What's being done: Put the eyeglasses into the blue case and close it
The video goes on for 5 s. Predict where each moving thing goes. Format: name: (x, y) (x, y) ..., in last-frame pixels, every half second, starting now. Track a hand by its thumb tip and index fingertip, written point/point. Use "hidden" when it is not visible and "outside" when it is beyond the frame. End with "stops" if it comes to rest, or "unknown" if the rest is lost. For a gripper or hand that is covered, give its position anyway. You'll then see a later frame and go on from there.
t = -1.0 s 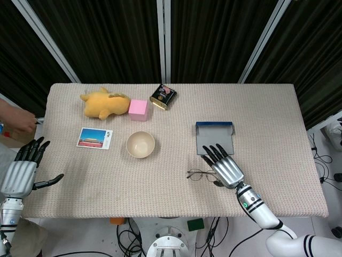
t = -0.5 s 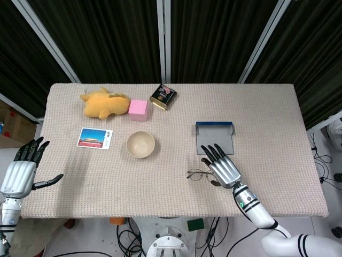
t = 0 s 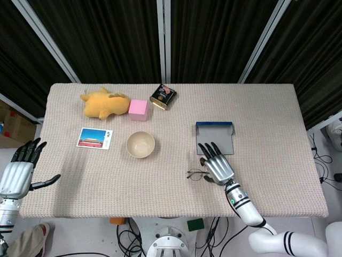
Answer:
thin-framed eyeglasses: (203, 175) (203, 175) (203, 174) (207, 165) (213, 146) (213, 133) stops
right robot hand: (204, 177)/(202, 165) (203, 174)/(203, 168) (203, 173)/(204, 170) (206, 165)/(207, 162) (213, 147)/(214, 144) (212, 134)/(212, 130) (213, 133)/(210, 125) (216, 138)/(205, 113) (228, 156)/(219, 135) (226, 158)/(216, 140) (219, 155)/(215, 140)

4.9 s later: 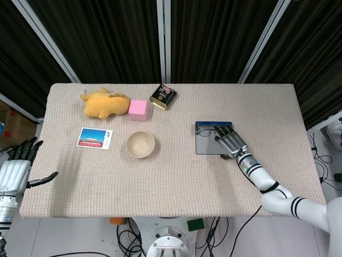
thin-framed eyeglasses: (212, 132) (213, 128) (213, 126) (214, 125) (214, 125) (213, 125) (212, 130) (215, 147) (213, 150) hidden hidden
blue glasses case: (214, 138) (213, 132) (214, 129) (215, 127) (214, 127) (214, 126) (213, 131) (217, 147) (215, 150) (214, 145) (214, 144)
right robot hand: (221, 156)/(215, 139) (213, 150)/(215, 143) (220, 143)/(221, 136) (222, 139)/(221, 131) (217, 139)/(216, 131) (216, 137)/(216, 133) (215, 141)/(216, 138) (222, 157)/(223, 153) (221, 155)/(221, 151) (220, 148)/(217, 137) (226, 143)/(224, 115)

